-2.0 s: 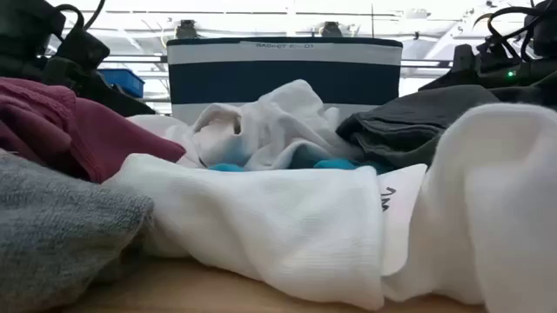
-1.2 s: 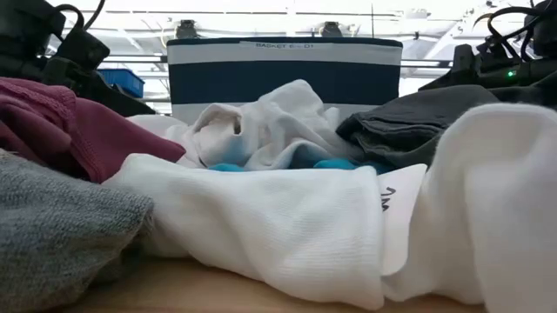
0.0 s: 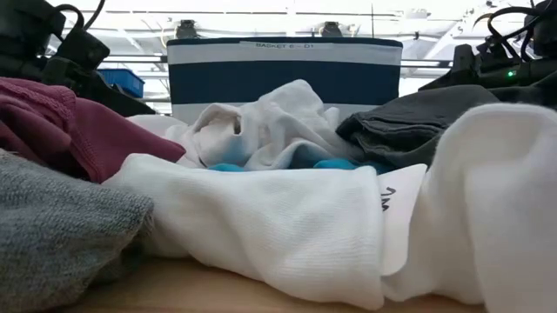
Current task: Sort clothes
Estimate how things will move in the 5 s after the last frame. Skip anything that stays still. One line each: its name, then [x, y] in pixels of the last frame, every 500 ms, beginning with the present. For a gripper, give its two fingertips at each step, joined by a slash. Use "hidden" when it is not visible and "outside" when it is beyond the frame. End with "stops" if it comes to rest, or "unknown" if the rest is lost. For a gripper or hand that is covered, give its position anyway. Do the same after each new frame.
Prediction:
robot's left gripper: [157, 111]/[151, 109] [157, 111]/[151, 109] [157, 111]/[151, 109] [157, 111]/[151, 109] [157, 111]/[151, 109] [160, 97]/[157, 89] [163, 85]/[160, 69] [162, 98]/[162, 83] [151, 62]/[147, 48] [161, 78]/[153, 61] [183, 50]/[175, 38]
robot's right gripper: [419, 94]/[428, 105] [419, 94]/[428, 105] [419, 94]/[428, 105] [419, 94]/[428, 105] [419, 93]/[428, 104] [418, 93]/[425, 105] [417, 92]/[425, 103] [416, 67]/[416, 80] [420, 56]/[415, 73] [436, 12]/[423, 35] outside

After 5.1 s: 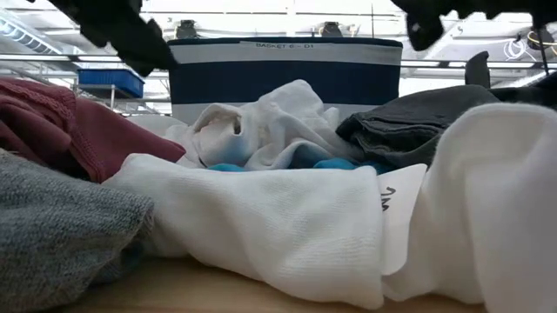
white shirt: [252, 135] [252, 135] [252, 135] [249, 124] [245, 113] [215, 73] [220, 58] [223, 61] [274, 71] [285, 85] [287, 89]
dark gray trousers: [431, 129] [431, 129] [431, 129] [432, 126] [433, 124] [435, 122] [428, 137] [428, 138] [428, 143] hidden hidden
turquoise sock: [300, 172] [300, 172] [300, 172] [297, 170] [293, 167] [277, 141] [269, 155] [267, 162] [274, 171] hidden hidden
robot's left gripper: [180, 65]/[172, 55] [168, 117]/[156, 107] [184, 96]/[172, 93] [177, 133]/[162, 134] [183, 126]/[182, 125] outside outside outside outside [167, 7]/[167, 7] [181, 45]/[181, 44]
robot's right gripper: outside [344, 36]/[333, 57] [299, 84]/[296, 98] [296, 121]/[296, 131] [308, 92]/[308, 92] outside outside outside outside [417, 44]/[417, 44] [469, 71]/[462, 78]

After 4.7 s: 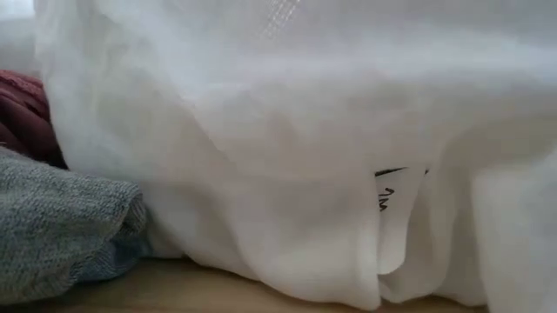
white shirt: [287, 89] [287, 89] [287, 89] [287, 88] [285, 87] [278, 85] [272, 86] [264, 87] [259, 90] [257, 93] [257, 94]
robot's left gripper: [160, 58]/[160, 58] [182, 44]/[181, 43] [186, 42]/[185, 41] [187, 44]/[186, 42] [187, 45]/[186, 43] [180, 64]/[178, 62] [185, 56]/[184, 54] [173, 43]/[165, 28] [178, 65]/[157, 53] [171, 60]/[145, 50] [172, 49]/[145, 32]
robot's right gripper: [459, 73]/[459, 74] [461, 71]/[444, 85] [440, 85]/[418, 98] [425, 72]/[424, 73] [303, 23]/[303, 23] [242, 18]/[242, 18] [220, 46]/[220, 46] [207, 96]/[207, 96] [179, 110]/[180, 111] [168, 99]/[173, 95] [181, 44]/[182, 47]

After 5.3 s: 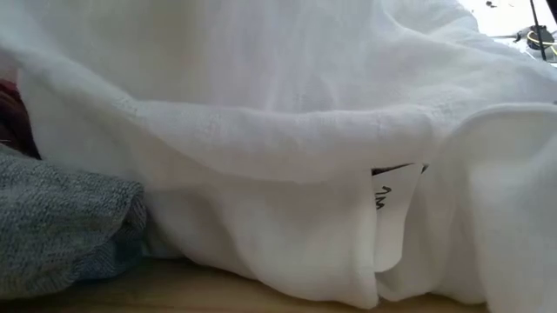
white shirt: [257, 94] [259, 91] [261, 88] [235, 84] [193, 76] [152, 68] [207, 71] [144, 63] [207, 42] [245, 31] [282, 21]
robot's left gripper: [170, 48]/[148, 23] [181, 105]/[170, 84] [183, 129]/[182, 128] [192, 35]/[192, 35] outside outside outside outside outside outside outside
robot's right gripper: [177, 36]/[179, 41] [198, 60]/[198, 62] [237, 74]/[231, 76] [315, 35]/[308, 42] outside [390, 27]/[385, 33] [290, 11]/[301, 20] outside outside outside outside

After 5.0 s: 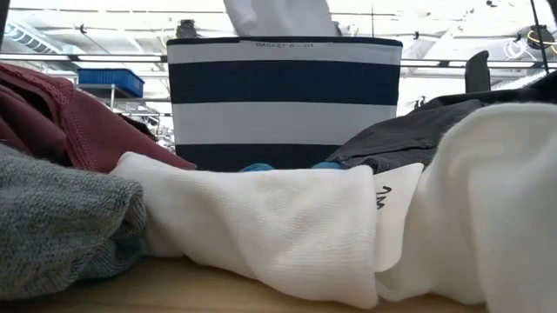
white shirt: [282, 21] [264, 25] [246, 29] hidden hidden hidden hidden hidden hidden hidden hidden
robot's left gripper: outside outside outside outside outside [304, 21]/[304, 21] [272, 95]/[272, 95] [275, 75]/[275, 74] [262, 102]/[262, 102] [258, 7]/outside outside
robot's right gripper: outside outside [295, 1]/[295, 1] [316, 61]/[316, 62] [368, 3]/[369, 13] outside outside outside outside outside outside

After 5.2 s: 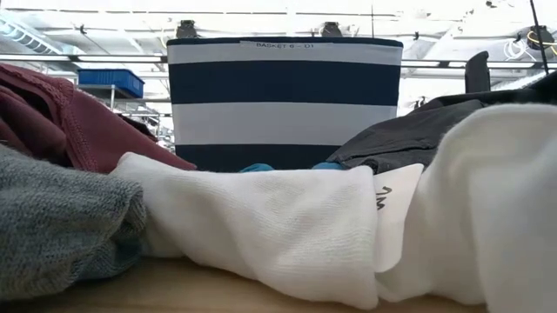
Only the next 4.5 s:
dark gray trousers: [428, 141] [428, 141] [428, 141] [428, 141] [428, 141] [428, 141] [428, 141] [428, 142] [417, 121] [397, 80]
turquoise sock: [289, 174] [289, 174] [289, 174] [289, 174] [289, 174] [289, 174] [289, 174] [289, 174] [285, 172] [270, 168]
robot's right gripper: outside outside outside/[394, 12] [451, 46]/[428, 67] [471, 58]/[444, 71] [440, 11]/[423, 32] [385, 78]/[377, 97] [391, 160]/[384, 166] [376, 91]/[376, 91] outside

